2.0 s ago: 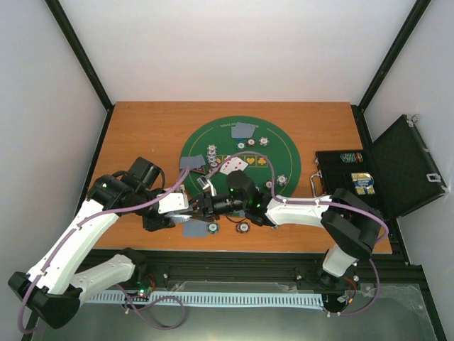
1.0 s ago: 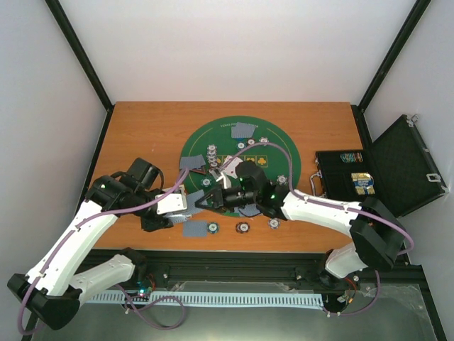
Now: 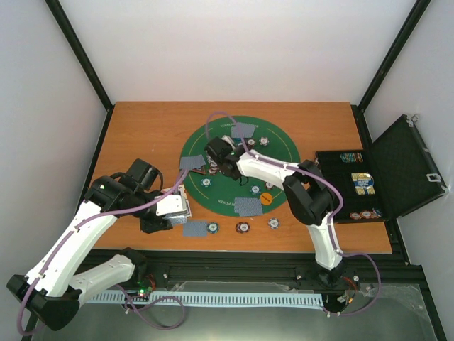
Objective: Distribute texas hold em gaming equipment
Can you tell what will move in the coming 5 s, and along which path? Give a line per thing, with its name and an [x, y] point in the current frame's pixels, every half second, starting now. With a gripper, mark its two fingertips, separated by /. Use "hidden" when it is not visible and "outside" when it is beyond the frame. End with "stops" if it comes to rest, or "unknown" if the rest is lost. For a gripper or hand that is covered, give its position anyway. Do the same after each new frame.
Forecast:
robot's left gripper: [169, 212]/[171, 227] [169, 211]/[171, 227] [168, 211]/[171, 226] [170, 210]/[172, 225] [171, 209]/[173, 224] [171, 209]/[173, 224] [170, 209]/[173, 224] [170, 206]/[174, 229] [170, 211]/[174, 237] [168, 214]/[171, 239] [169, 216]/[171, 241]
robot's right gripper: [246, 156]/[246, 156] [237, 178]/[247, 168] [213, 188]/[232, 186] [185, 209]/[197, 211] [171, 212]/[182, 217] [172, 213]/[179, 217] [176, 211]/[181, 214] [177, 215]/[178, 215] [175, 219]/[177, 219] [174, 221]/[175, 222] [173, 223]/[174, 223]

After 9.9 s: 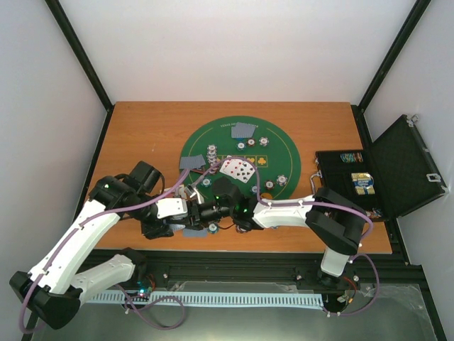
blue-backed playing card: [174, 223] [177, 221] [180, 220] [191, 211] [233, 180] [255, 162] [256, 170] stops
robot's right gripper: [167, 221]/[174, 224] [173, 218]/[178, 220] [181, 215]/[184, 216] [191, 211]/[191, 211] [230, 180]/[230, 180] [255, 162]/[256, 162] [255, 161]/[271, 167] [199, 211]/[211, 214] [176, 219]/[186, 222] [172, 218]/[179, 222] [177, 214]/[181, 217]

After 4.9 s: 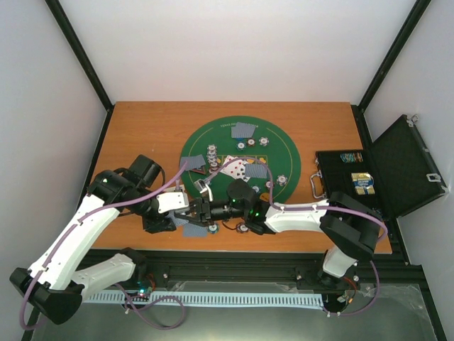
blue-backed playing card: [177, 218] [178, 218] [182, 217] [217, 189] [251, 166] [257, 167] [257, 170] stops
deck of blue-backed cards: [175, 219] [175, 219] [174, 220] [168, 216] [157, 207] [152, 213] [151, 217] stops
robot's left gripper: [172, 214]/[175, 229] [172, 214]/[174, 228] [170, 216]/[172, 230] [168, 218]/[170, 231] [151, 204]/[156, 214] [143, 208]/[152, 224] [140, 188]/[152, 209] [141, 160]/[163, 173] [147, 173]/[170, 179] [139, 163]/[163, 165] [133, 155]/[158, 154]
robot's right gripper: [176, 214]/[179, 217] [180, 213]/[184, 216] [186, 211]/[187, 212] [210, 195]/[210, 195] [259, 161]/[259, 161] [262, 165]/[263, 165] [261, 155]/[276, 162] [288, 152]/[313, 159] [317, 166]/[345, 174] [315, 161]/[342, 167] [312, 158]/[338, 162]

